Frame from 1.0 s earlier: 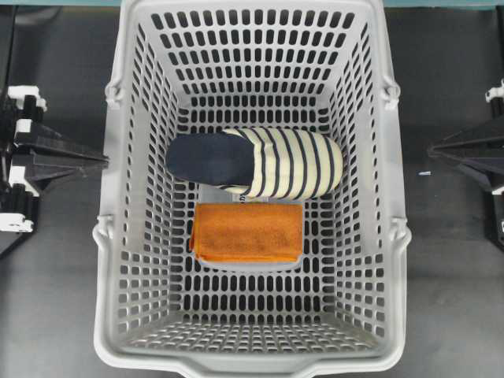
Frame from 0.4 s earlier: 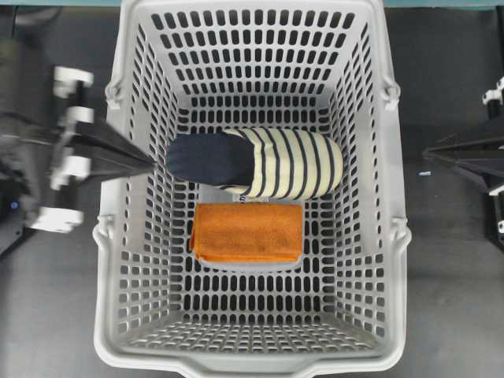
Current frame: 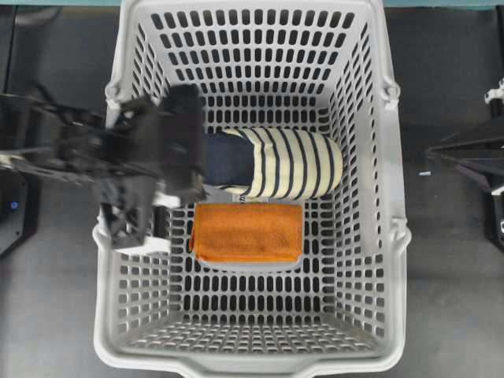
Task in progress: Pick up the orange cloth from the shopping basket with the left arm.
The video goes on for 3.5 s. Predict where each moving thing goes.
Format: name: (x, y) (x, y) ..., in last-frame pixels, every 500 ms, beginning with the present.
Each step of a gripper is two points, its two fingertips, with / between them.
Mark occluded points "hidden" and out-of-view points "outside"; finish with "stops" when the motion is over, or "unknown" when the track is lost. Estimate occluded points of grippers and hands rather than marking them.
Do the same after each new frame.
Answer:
orange cloth: (247, 232) (247, 232) (247, 232) (247, 232) (247, 229) (249, 217) (249, 207) (249, 199)
robot's left gripper: (214, 187)/(214, 193) (255, 194)/(253, 242) (268, 200)/(266, 260) (262, 208)/(259, 265) (259, 225)/(258, 248) (275, 212)/(274, 228) (264, 186)/(264, 205) (265, 180)/(264, 199)
robot's right gripper: (447, 152)/(446, 140) (449, 154)/(448, 142) (448, 155)/(447, 142) (448, 156)/(447, 143) (448, 155)/(447, 143) (451, 155)/(449, 142) (457, 154)/(455, 141) (461, 153)/(460, 140)

